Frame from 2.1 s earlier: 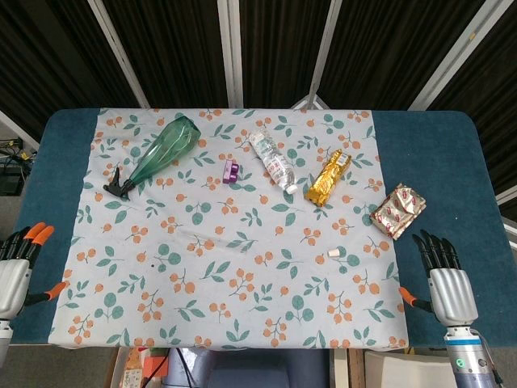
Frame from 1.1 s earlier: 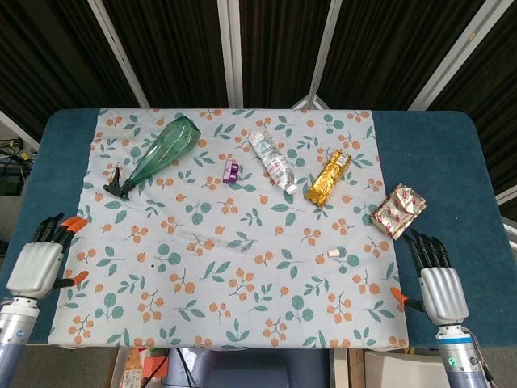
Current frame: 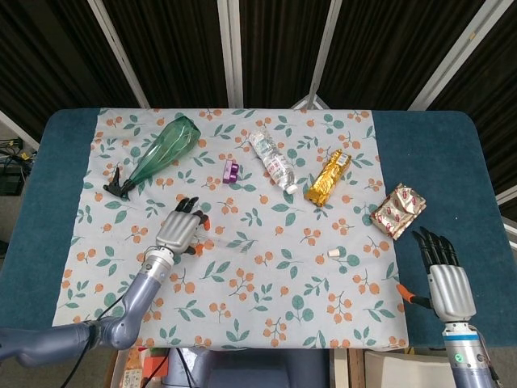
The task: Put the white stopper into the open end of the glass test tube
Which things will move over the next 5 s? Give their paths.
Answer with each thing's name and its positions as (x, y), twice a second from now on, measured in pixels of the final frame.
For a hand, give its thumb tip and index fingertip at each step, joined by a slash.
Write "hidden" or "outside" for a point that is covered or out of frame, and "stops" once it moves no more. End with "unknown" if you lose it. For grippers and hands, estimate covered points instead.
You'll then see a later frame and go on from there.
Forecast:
glass test tube: (213, 241) (213, 241) (213, 241) (213, 241) (213, 238) (212, 229) (210, 217) (207, 209) (207, 207) stops
left robot hand: (200, 247)/(208, 227) (210, 246)/(214, 233) (212, 244)/(215, 234) (214, 244)/(216, 236) (216, 242)/(219, 232) (215, 233)/(218, 222) (208, 221)/(210, 211) (204, 214)/(205, 203) stops
right robot hand: (397, 285)/(413, 232) (397, 285)/(414, 232) (397, 285)/(414, 232) (396, 286)/(414, 232) (396, 286)/(413, 232) (384, 282)/(396, 232) (355, 270)/(356, 231) (333, 264)/(330, 239) (335, 262)/(332, 244) stops

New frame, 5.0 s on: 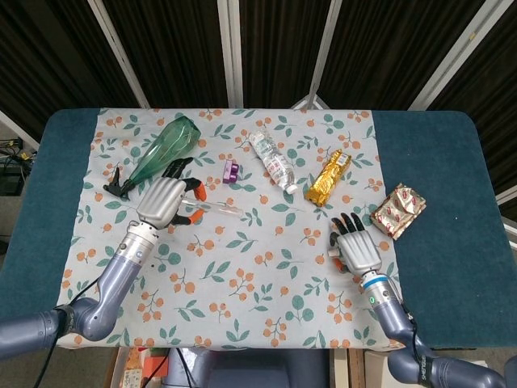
glass test tube: (205, 205) (206, 206) (209, 209) (218, 214) (230, 212) (237, 210) (245, 212) (253, 215) (251, 217) (251, 218) (256, 219)
white stopper: (334, 253) (334, 251) (336, 240) (342, 204) (335, 187) (317, 192) (309, 197) hidden hidden (301, 204) (297, 203)
left robot hand: (203, 210)/(204, 200) (203, 211)/(204, 201) (206, 214)/(207, 204) (219, 220)/(218, 210) (232, 218)/(230, 208) (237, 217)/(235, 207) (245, 218)/(242, 209) (251, 223)/(248, 213) (251, 224)/(248, 214) (249, 226)/(246, 216) (252, 228)/(250, 218)
right robot hand: (334, 259)/(332, 246) (335, 256)/(335, 246) (338, 245)/(338, 235) (343, 209)/(344, 199) (336, 192)/(336, 182) (321, 197)/(317, 185) (312, 203)/(306, 190) (311, 206)/(304, 192) (311, 208)/(304, 195) (307, 209)/(301, 197) (303, 208)/(296, 197)

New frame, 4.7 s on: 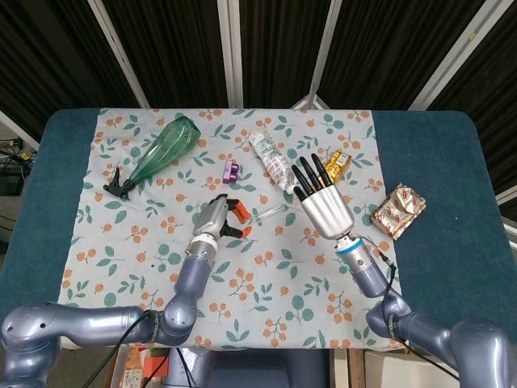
glass test tube: (254, 218) (258, 220) (262, 223) (260, 222) (259, 221) (261, 221) (264, 222) (264, 223) (266, 224) (266, 224) (260, 222)
white stopper: (300, 203) (296, 204) (296, 205) (297, 205) (296, 206) (293, 208) stops
left robot hand: (250, 226)/(248, 217) (254, 229)/(251, 219) (257, 231)/(254, 221) (256, 230)/(254, 221) (256, 229)/(253, 220) (257, 230)/(255, 221) (260, 230)/(257, 221) (261, 231)/(259, 222) (262, 232)/(260, 223) (263, 232)/(260, 224) (259, 228)/(256, 219)
right robot hand: (305, 208)/(299, 197) (301, 209)/(295, 197) (301, 209)/(295, 197) (302, 210)/(295, 198) (301, 211)/(295, 199) (298, 213)/(291, 201) (297, 214)/(290, 201) (296, 215)/(288, 202) (296, 216)/(288, 203) (297, 217)/(286, 199) (304, 216)/(281, 183)

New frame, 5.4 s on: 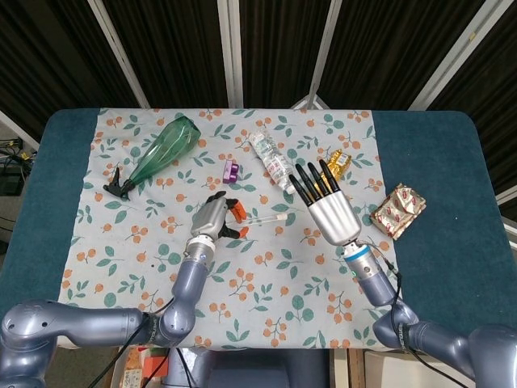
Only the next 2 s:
glass test tube: (248, 222) (230, 233) (218, 242) (216, 247) (216, 247)
white stopper: (282, 217) (262, 230) (251, 237) stops
left robot hand: (247, 227)/(245, 218) (228, 238)/(228, 228) (211, 244)/(211, 231) (186, 242)/(185, 215) (131, 262)/(127, 211)
right robot hand: (313, 212)/(291, 175) (324, 210)/(302, 172) (329, 213)/(311, 174) (345, 226)/(340, 181) (387, 269)/(399, 218)

